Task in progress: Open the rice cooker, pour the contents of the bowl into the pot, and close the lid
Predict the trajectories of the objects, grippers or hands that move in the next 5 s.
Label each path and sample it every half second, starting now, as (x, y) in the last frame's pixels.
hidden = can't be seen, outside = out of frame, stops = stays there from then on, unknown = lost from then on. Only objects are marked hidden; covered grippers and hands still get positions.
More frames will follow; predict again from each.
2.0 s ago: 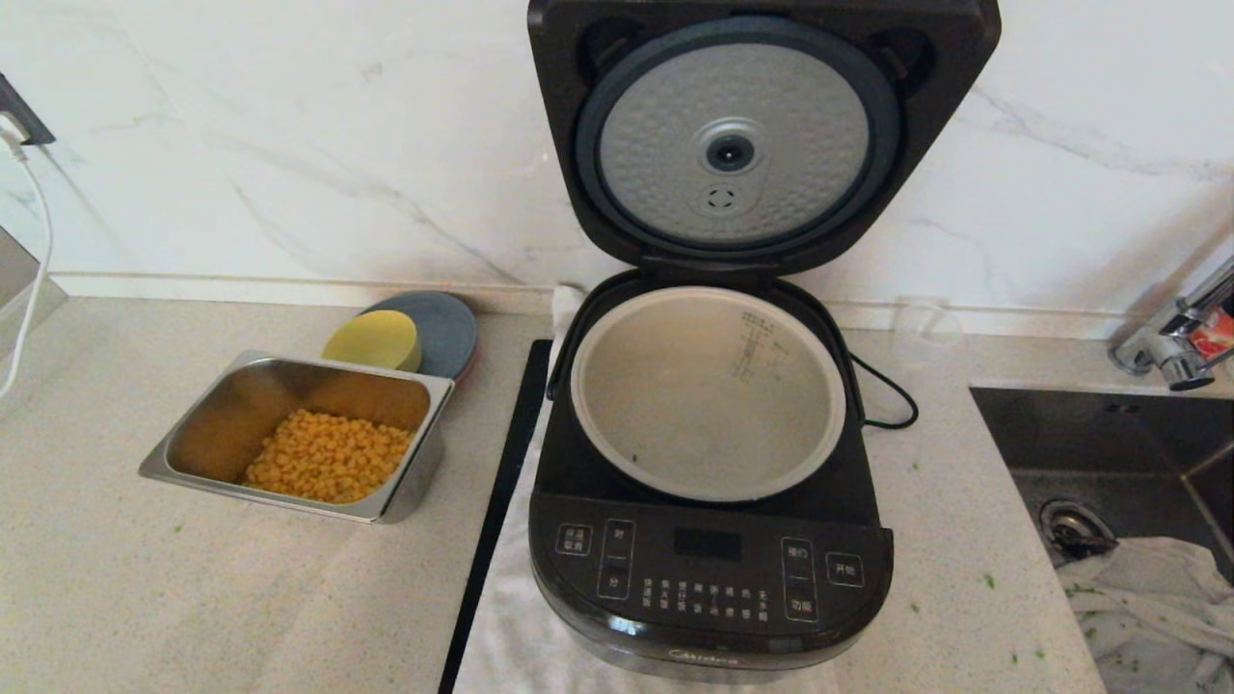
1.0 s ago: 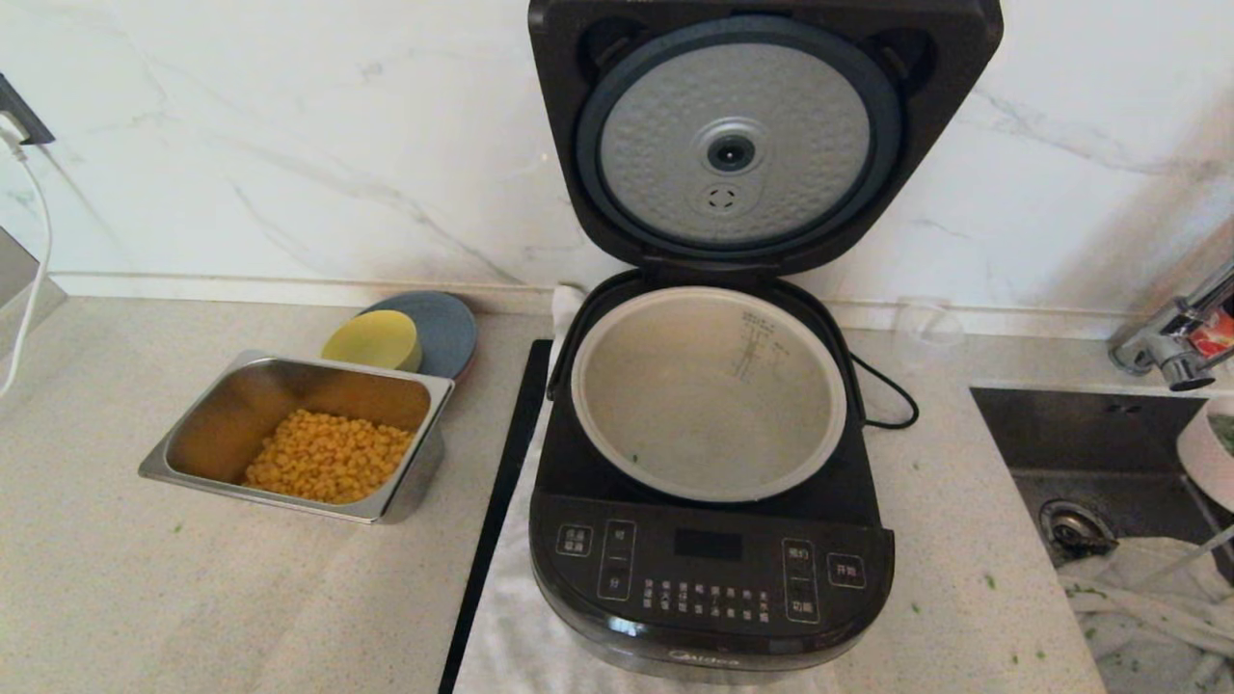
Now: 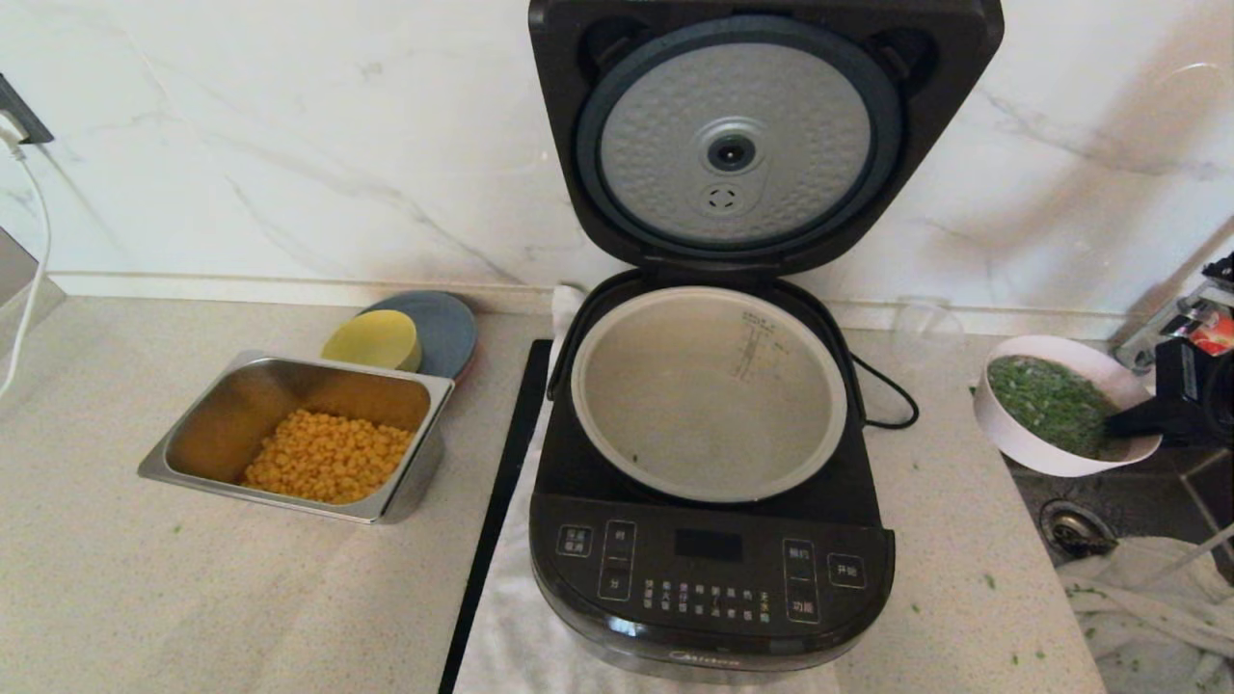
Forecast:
pink bowl: (1068, 407) (1017, 367) (964, 341) (879, 344) (818, 350) (770, 359) (740, 359) (725, 353) (711, 347) (710, 326) (711, 302)
robot's right gripper: (1127, 412) (1067, 362) (1012, 334) (928, 326) (851, 329) (803, 340) (772, 348) (752, 355) (758, 327) (757, 313) (759, 290)

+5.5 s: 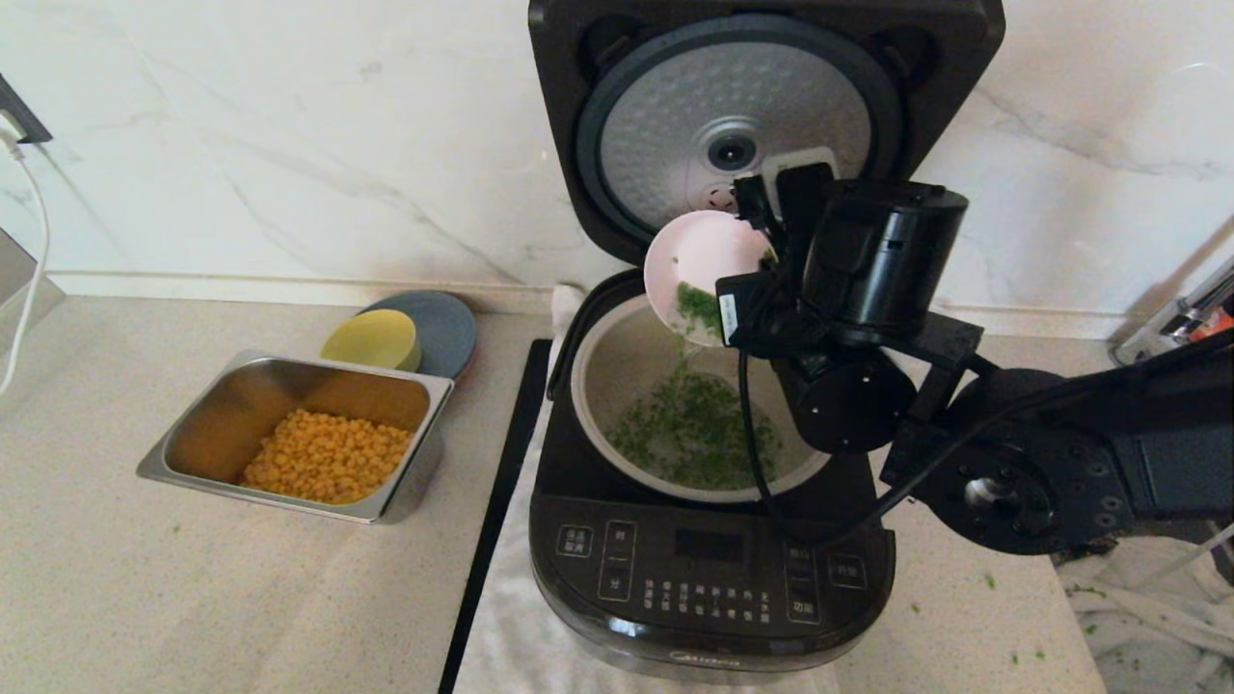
pink bowl: (712, 280) (705, 278) (698, 277) (695, 276) (744, 282) (793, 288) (850, 298) (985, 330) (1157, 377) (1225, 445) hidden
robot's right gripper: (767, 250) (770, 229) (754, 246) (753, 249) (780, 231) (848, 292) (900, 291) (1028, 325) outside outside outside

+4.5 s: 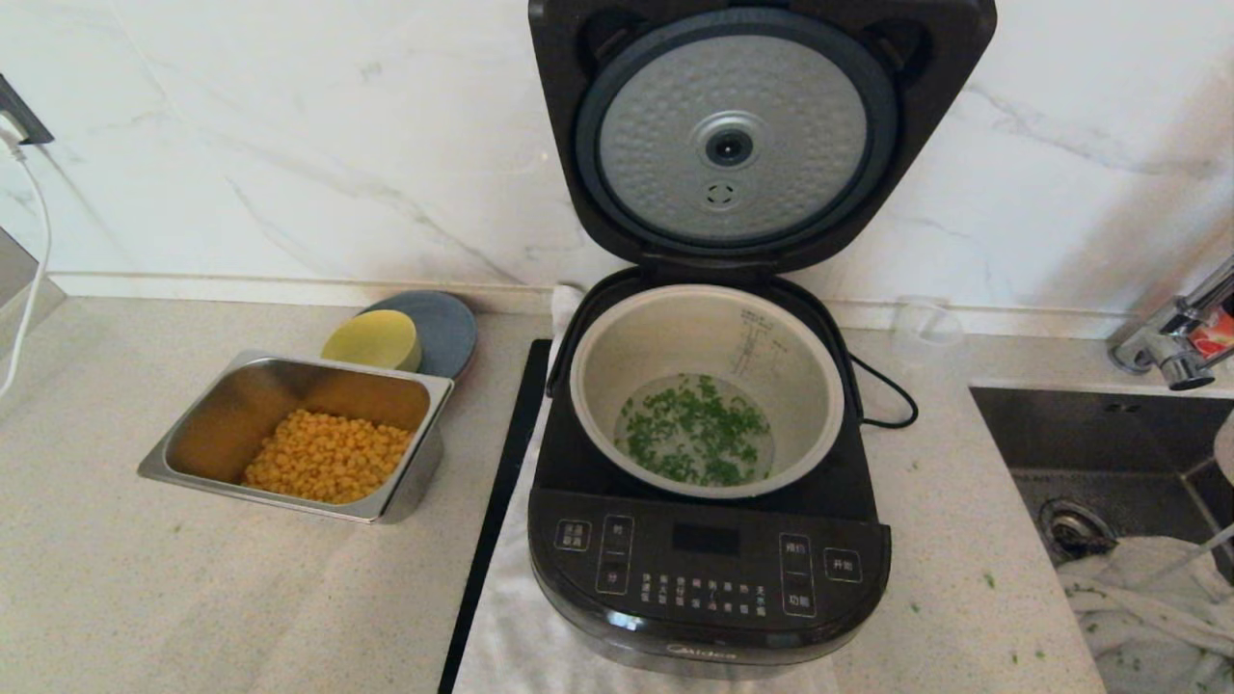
pink bowl: (1228, 449) hidden hidden hidden hidden hidden hidden (1103, 424) (1037, 395) (916, 332) (779, 339)
robot's right gripper: outside outside outside outside outside outside outside outside (1096, 396) (966, 327) (825, 330)

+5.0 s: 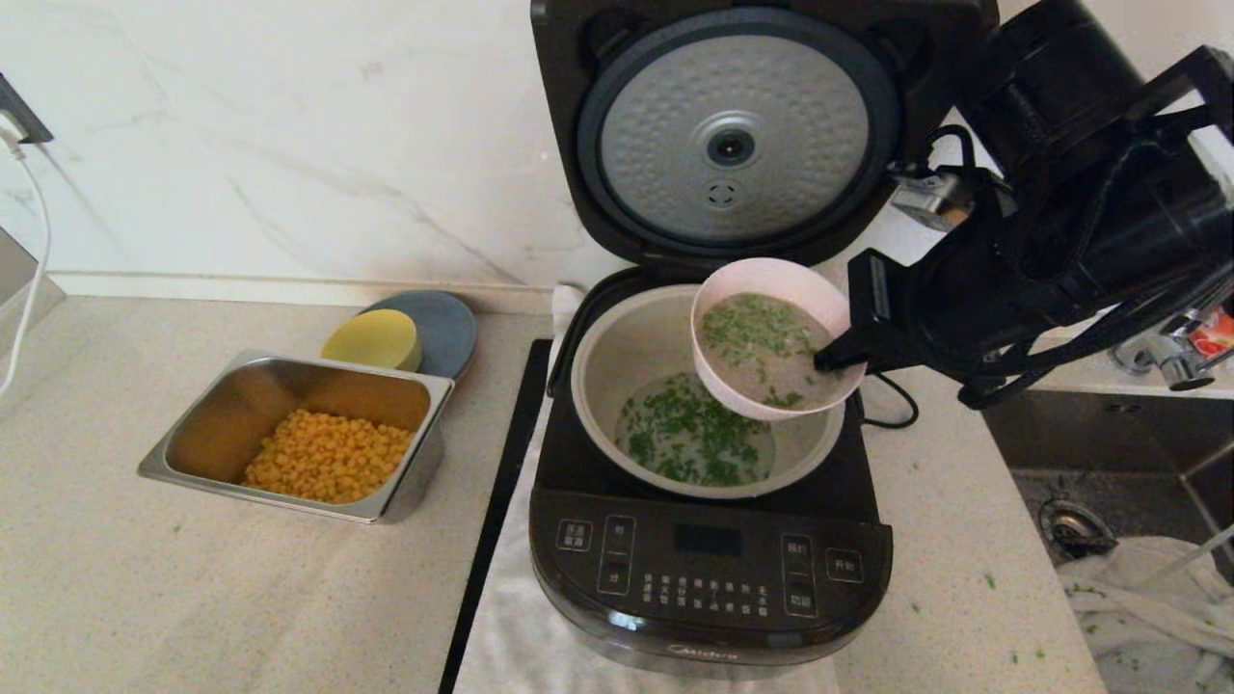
pink bowl: (779, 339) (732, 336) (715, 334) (699, 332) (698, 331) (688, 326) (686, 307) (694, 259) (687, 263) (680, 282) (699, 269)
robot's right gripper: (825, 330) (775, 327) (737, 343) (734, 330) (751, 307) (735, 293) (743, 279) (767, 225) (759, 233) (746, 256) (759, 247)

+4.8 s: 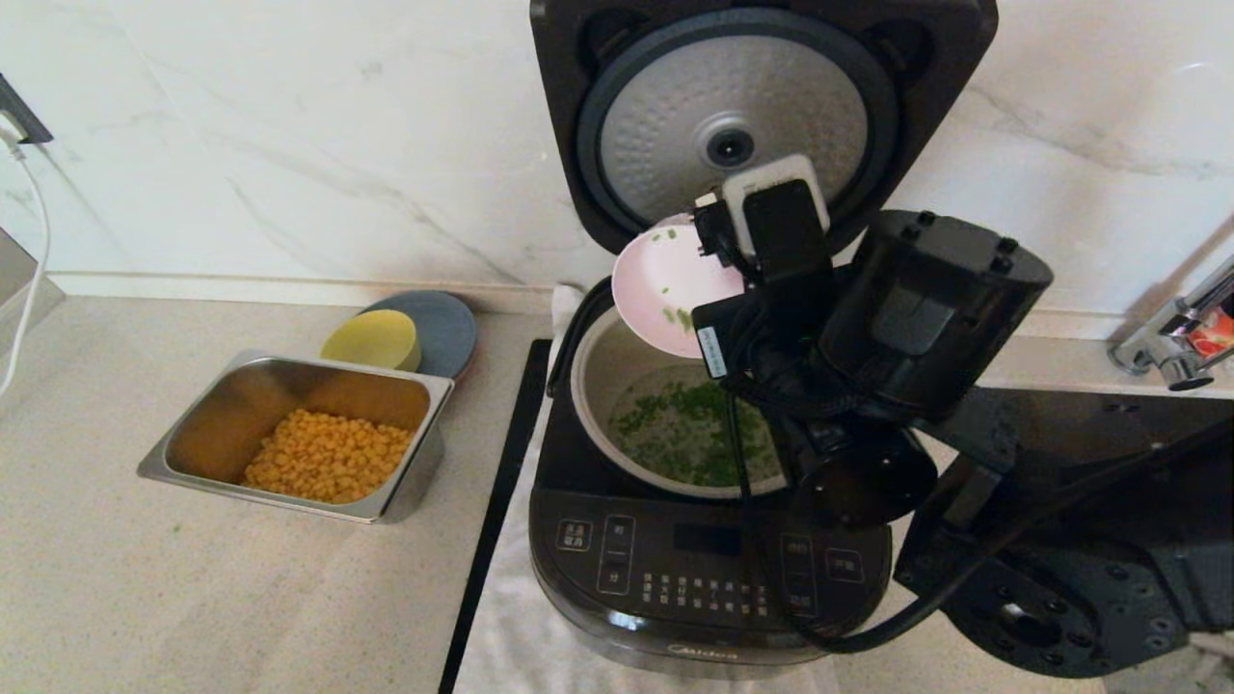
pink bowl: (683, 285) (724, 246) (896, 292) (1076, 344) hidden hidden hidden hidden hidden hidden hidden
robot's right gripper: (751, 255) (784, 221) (906, 298) (1138, 342) outside outside outside outside outside outside outside

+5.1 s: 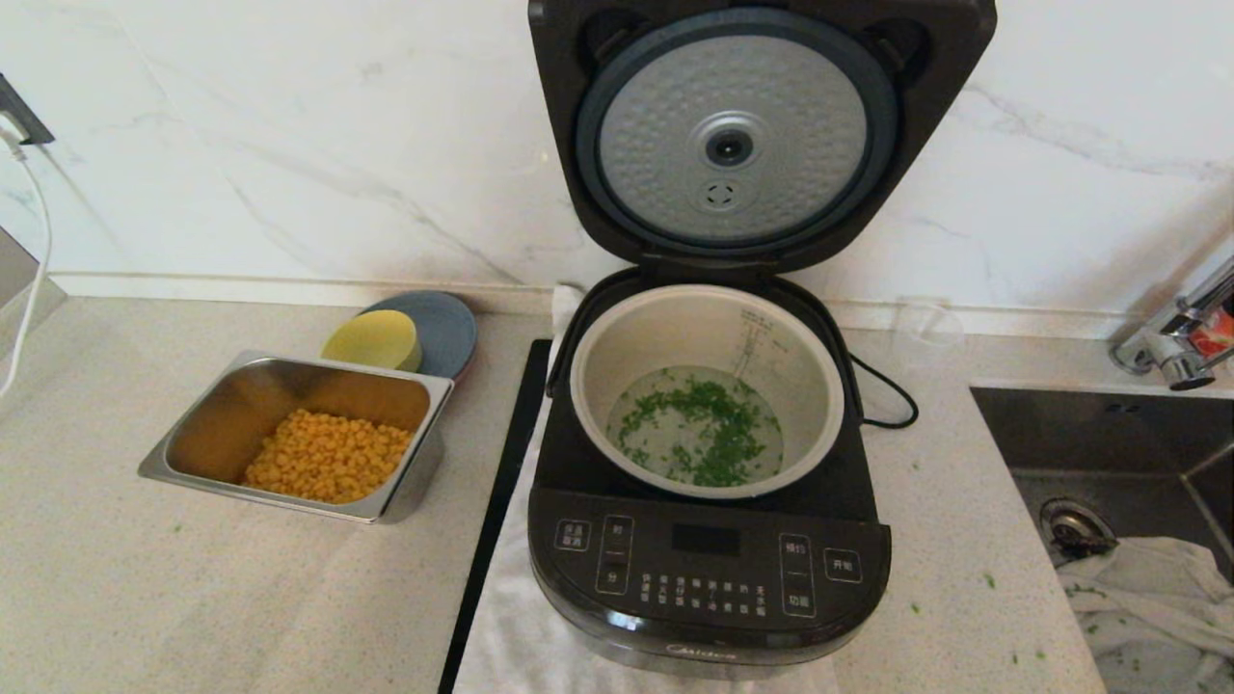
pink bowl: hidden hidden (1145, 438) (1068, 421) (939, 394) (810, 366) (722, 359) (694, 347) (701, 320) (705, 289) (686, 270)
robot's right gripper: outside outside outside (1129, 443) (1008, 388) (864, 347) (760, 347) (735, 332) (750, 308) (755, 270) (737, 245)

